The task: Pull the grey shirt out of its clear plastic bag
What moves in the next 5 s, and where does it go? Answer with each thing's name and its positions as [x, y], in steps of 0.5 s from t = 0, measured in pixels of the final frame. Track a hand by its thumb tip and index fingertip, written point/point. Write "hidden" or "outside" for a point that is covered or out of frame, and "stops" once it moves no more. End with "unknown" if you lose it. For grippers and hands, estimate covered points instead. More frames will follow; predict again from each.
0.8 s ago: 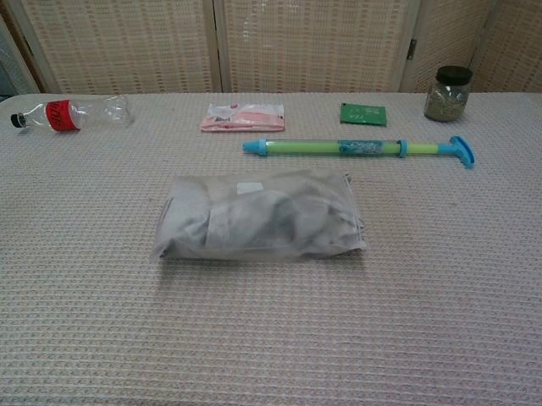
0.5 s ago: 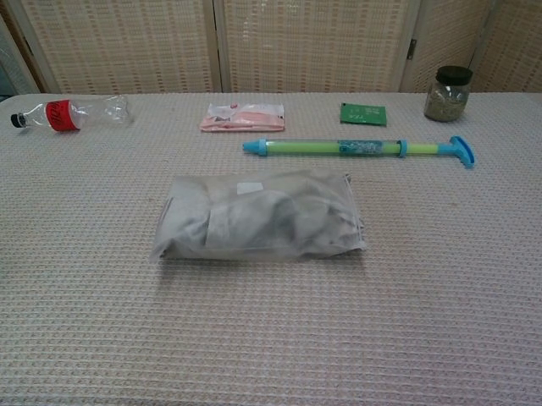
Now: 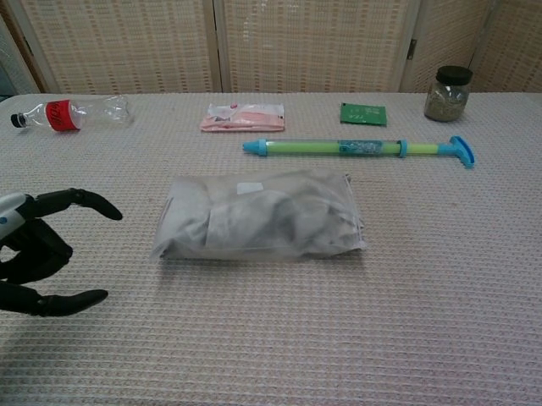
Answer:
clear plastic bag: [260, 217] [260, 217] [260, 217] [261, 215] [262, 215] [262, 218] [260, 217] [258, 217] [255, 216] [253, 215] [250, 213]
left robot hand: [106, 293]/[121, 217] [163, 268]/[158, 223] [184, 252]/[171, 223] [180, 235]/[167, 231] [180, 233]/[168, 236] [180, 246]/[167, 250] [177, 240]/[163, 245] [174, 234]/[159, 240] [170, 230]/[155, 236] [167, 225]/[153, 232] [160, 219]/[144, 228]
right robot hand: outside outside outside outside outside [540, 207]/[501, 156] [439, 198]/[416, 163] [357, 190]/[348, 170] [344, 188]/[338, 176] [341, 191]/[333, 178] [340, 186]/[337, 178]

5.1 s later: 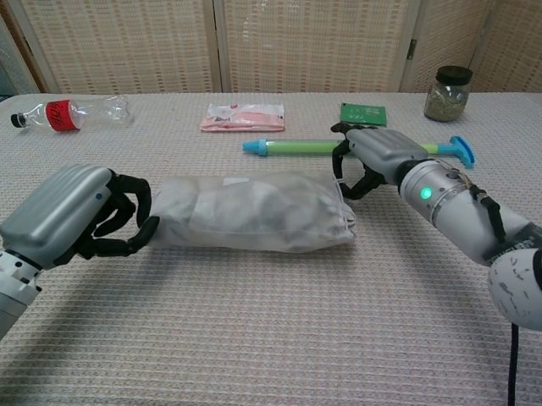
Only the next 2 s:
grey shirt: [252, 212] [285, 204] [366, 192] [364, 196] [364, 196]
clear plastic bag: [249, 212] [196, 199] [100, 191] [107, 196] [108, 196]
left robot hand: [158, 218]/[141, 227] [97, 201]/[80, 210] outside [25, 229]/[14, 195] outside
right robot hand: [340, 184]/[340, 178] [395, 161]/[395, 155] [475, 131]/[475, 125] [509, 159]/[491, 80] outside

